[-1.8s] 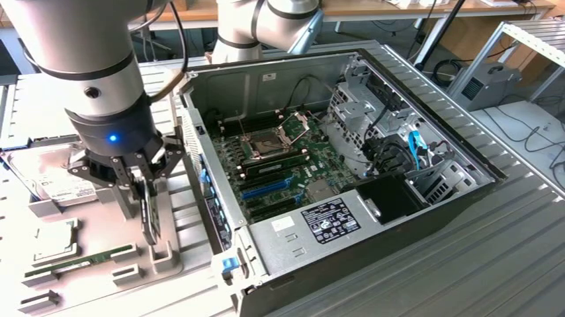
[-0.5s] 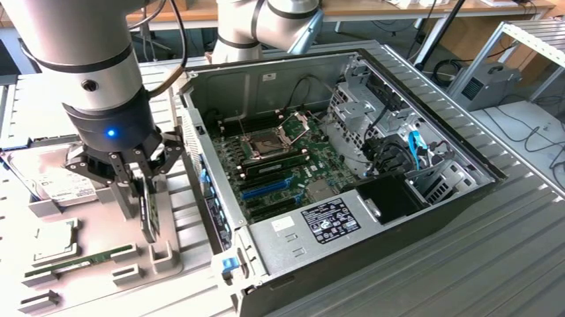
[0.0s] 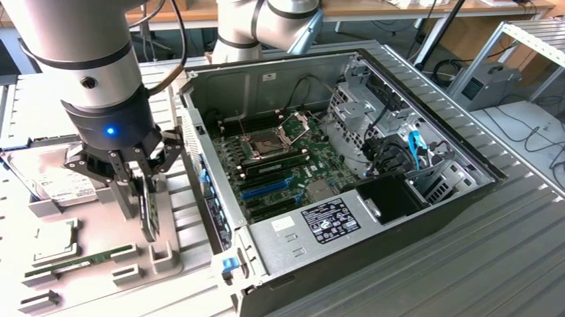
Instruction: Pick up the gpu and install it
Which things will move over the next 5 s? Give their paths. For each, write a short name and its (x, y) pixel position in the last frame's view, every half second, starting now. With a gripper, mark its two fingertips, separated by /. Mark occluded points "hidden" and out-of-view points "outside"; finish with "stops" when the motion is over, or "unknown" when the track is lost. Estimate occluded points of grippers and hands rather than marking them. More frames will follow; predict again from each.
graphics card: (148, 208) (148, 207) (147, 206) (147, 205) (147, 204) (146, 202) (146, 200) (145, 198) (144, 196) stops
black two-finger gripper: (139, 195)/(151, 192) (139, 193)/(150, 191) (138, 192)/(150, 190) (138, 191)/(150, 188) (137, 190)/(149, 187) (137, 188)/(149, 185) (136, 186)/(148, 183) (135, 183)/(147, 181) (134, 181)/(146, 179) stops

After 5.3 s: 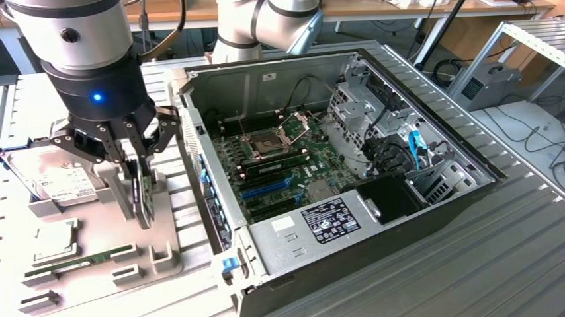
graphics card: (143, 192) (142, 190) (142, 189) (141, 187) (140, 185) (140, 183) (139, 182) stops
black two-finger gripper: (132, 177)/(145, 174) (131, 175)/(144, 173) (130, 173)/(144, 171) (130, 171)/(143, 168) (129, 169)/(142, 166) (128, 167)/(142, 165) (128, 166)/(141, 163) stops

